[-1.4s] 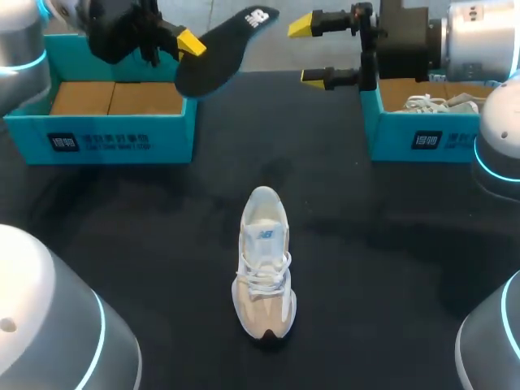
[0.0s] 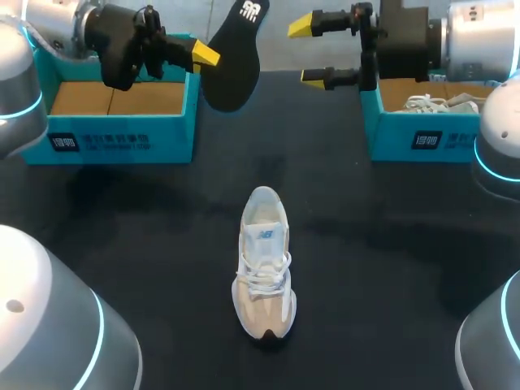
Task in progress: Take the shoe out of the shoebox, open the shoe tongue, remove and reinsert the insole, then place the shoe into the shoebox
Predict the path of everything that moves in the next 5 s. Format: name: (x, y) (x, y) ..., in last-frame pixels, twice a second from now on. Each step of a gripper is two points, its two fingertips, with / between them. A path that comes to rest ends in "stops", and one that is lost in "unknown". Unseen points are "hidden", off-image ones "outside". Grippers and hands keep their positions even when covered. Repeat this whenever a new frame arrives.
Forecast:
black insole: (233, 55) (233, 55) (233, 55) (233, 55) (233, 55) (233, 55) (233, 55) (233, 55) (232, 54) (231, 58) (234, 74)
robot's left gripper: (217, 61)/(217, 63) (217, 61)/(217, 62) (217, 61)/(217, 63) (217, 61)/(217, 63) (217, 61)/(217, 63) (217, 61)/(217, 63) (217, 61)/(217, 63) (217, 61)/(217, 63) (217, 61)/(217, 62) (217, 51)/(217, 71) (189, 54)/(184, 85)
robot's right gripper: (289, 33)/(301, 73) (265, 40)/(279, 78) (227, 41)/(244, 76) (220, 54)/(229, 74) (231, 56)/(239, 74) (235, 60)/(241, 74) (232, 60)/(237, 72) (233, 62)/(236, 70) (234, 65)/(235, 66) (233, 64)/(234, 66) (236, 78)/(237, 80)

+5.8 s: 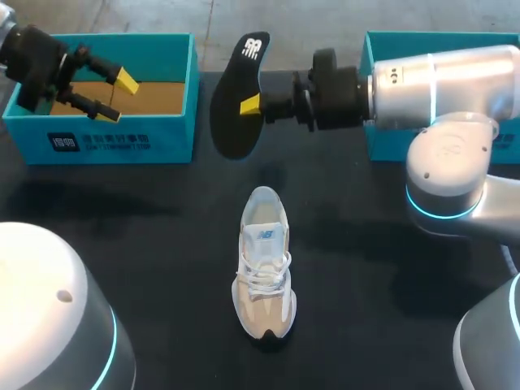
black insole: (239, 99) (238, 104) (238, 105) (242, 106) (245, 108) (247, 111) (248, 114) (247, 121) (241, 134) (234, 148) (234, 157)
robot's left gripper: (137, 89)/(122, 115) (127, 98)/(112, 121) stops
robot's right gripper: (241, 108)/(242, 109) (240, 116)/(241, 117) (241, 116)/(241, 117) (242, 119)/(242, 120) (251, 128)/(252, 128) (258, 131)/(259, 131) (260, 132)/(261, 132) (250, 142)/(251, 142) (240, 157)/(240, 157) (235, 170)/(236, 169) (238, 180)/(238, 180)

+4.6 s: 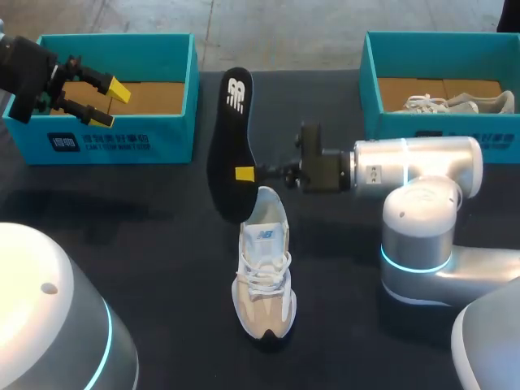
black insole: (233, 150) (234, 158) (236, 163) (239, 167) (236, 161) (226, 152) (222, 149) (226, 145) (235, 145) (243, 145) (247, 148)
robot's right gripper: (236, 172)/(236, 172) (238, 181)/(238, 181) (240, 184)/(240, 184) (241, 189)/(242, 188) (240, 186)/(240, 185) (231, 178)/(231, 178) (227, 175)/(227, 175) (230, 169)/(230, 169) (238, 169)/(238, 168) (246, 168)/(246, 168) (252, 168)/(252, 167)

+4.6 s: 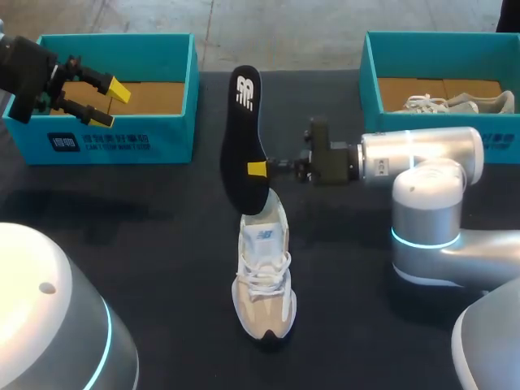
black insole: (245, 145) (248, 148) (251, 151) (254, 154) (256, 158) (257, 163) (257, 169) (257, 174) (259, 179) (260, 184) (261, 190)
robot's right gripper: (247, 168)/(248, 168) (253, 168)/(254, 167) (256, 171)/(256, 171) (257, 177)/(257, 176) (259, 180)/(259, 179) (260, 186)/(260, 186) (260, 191)/(260, 190) (260, 195)/(261, 195) (262, 200)/(262, 200) (263, 205)/(263, 205) (264, 210)/(264, 210)

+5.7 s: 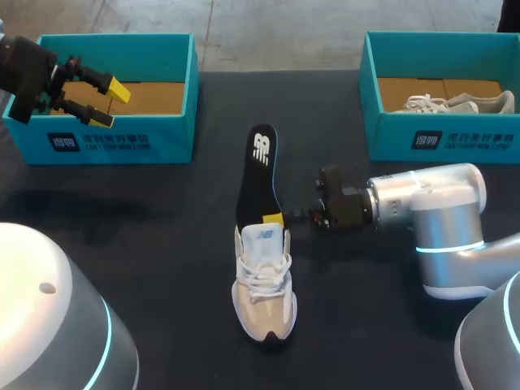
robot's right gripper: (264, 221)/(264, 221) (263, 227)/(263, 226) (262, 230)/(262, 230) (259, 227)/(259, 227) (259, 227)/(259, 222) (258, 222)/(258, 218) (258, 219)/(259, 214) (257, 217)/(257, 210) (256, 211)/(257, 205) (255, 201)/(256, 196) (255, 201)/(255, 200)

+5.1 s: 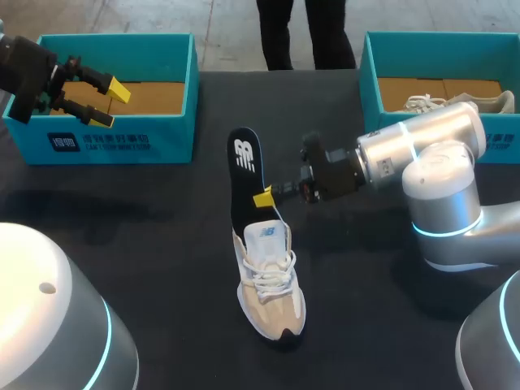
black insole: (253, 206) (253, 212) (256, 220) (256, 227) (257, 229) (260, 227) (261, 227) (261, 227) (260, 228) (259, 232) (260, 240)
robot's right gripper: (255, 201)/(255, 201) (256, 208)/(256, 208) (258, 218)/(258, 217) (257, 226)/(257, 226) (256, 227)/(256, 227) (255, 224)/(255, 222) (255, 218)/(255, 215) (255, 207)/(257, 203) (256, 200)/(257, 199) (253, 205)/(253, 205) (254, 211)/(254, 211)

